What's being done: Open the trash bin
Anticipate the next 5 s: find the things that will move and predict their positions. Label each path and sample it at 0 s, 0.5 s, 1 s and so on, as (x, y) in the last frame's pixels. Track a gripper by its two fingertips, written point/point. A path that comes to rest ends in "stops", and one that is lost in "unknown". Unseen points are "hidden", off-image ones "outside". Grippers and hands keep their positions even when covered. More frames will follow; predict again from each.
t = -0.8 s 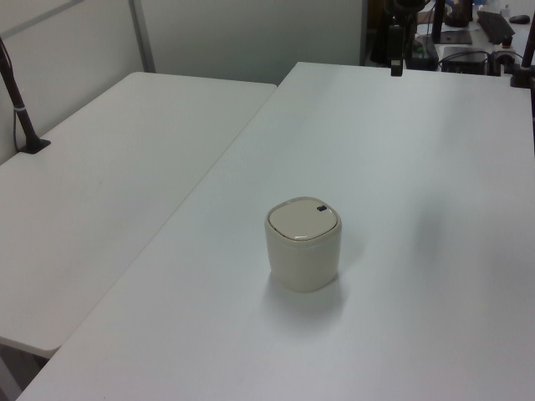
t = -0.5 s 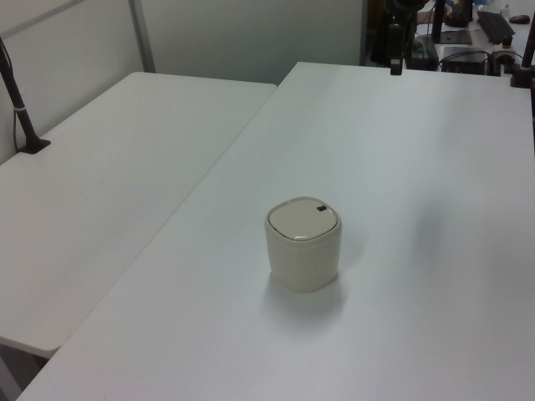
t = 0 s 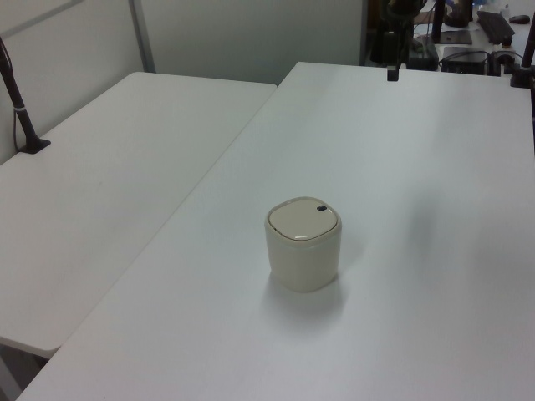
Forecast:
gripper: (403, 64)/(393, 81) (399, 59)/(388, 75) (399, 56)/(387, 71) (402, 53)/(391, 67) (396, 64)/(394, 70) (378, 88)/(378, 88) (360, 126)/(361, 126) (333, 176)/(333, 176) (327, 197)/(327, 198) (319, 208)/(319, 209) (312, 185)/(313, 187)

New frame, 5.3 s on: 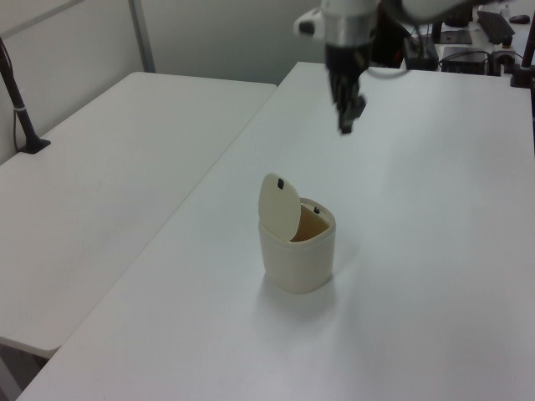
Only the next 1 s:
gripper: (343, 131)/(345, 135) (393, 68)/(393, 85) (399, 62)/(391, 81)

